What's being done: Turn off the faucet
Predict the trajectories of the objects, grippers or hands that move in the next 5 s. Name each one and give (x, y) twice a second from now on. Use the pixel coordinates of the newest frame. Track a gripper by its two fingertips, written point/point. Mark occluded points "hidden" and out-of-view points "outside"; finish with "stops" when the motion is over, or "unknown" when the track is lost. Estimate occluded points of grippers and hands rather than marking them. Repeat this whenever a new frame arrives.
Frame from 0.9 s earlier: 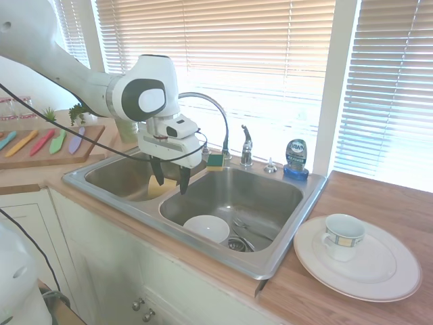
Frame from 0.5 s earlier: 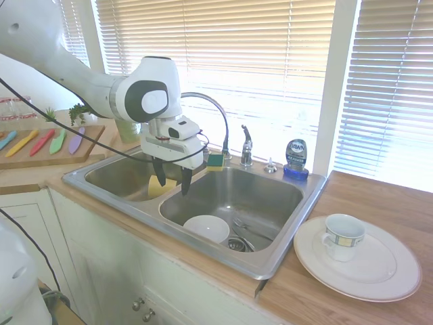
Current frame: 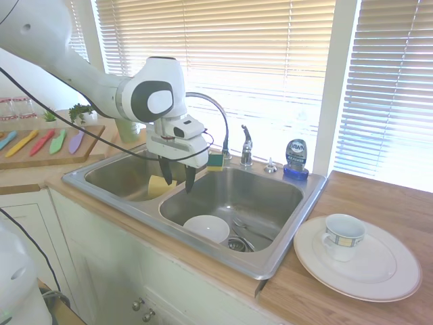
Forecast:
chrome faucet handle: (247, 135) (247, 135) (247, 135) (247, 135) (247, 135) (247, 135) (246, 136) (243, 140) (242, 143) stops
robot gripper: (169, 185)/(188, 192) (175, 186)/(185, 190) (189, 173)/(192, 174) (211, 150)/(213, 151) (228, 135)/(230, 136) (239, 130)/(242, 130) (245, 129)/(247, 130) (241, 135)/(243, 135) (236, 138)/(238, 138) (230, 145)/(232, 145) (218, 160)/(220, 160)

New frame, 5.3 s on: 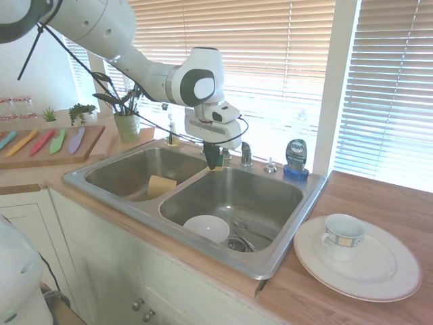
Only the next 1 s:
robot gripper: (211, 169)/(213, 169) (179, 190)/(181, 191) (166, 194)/(169, 195)

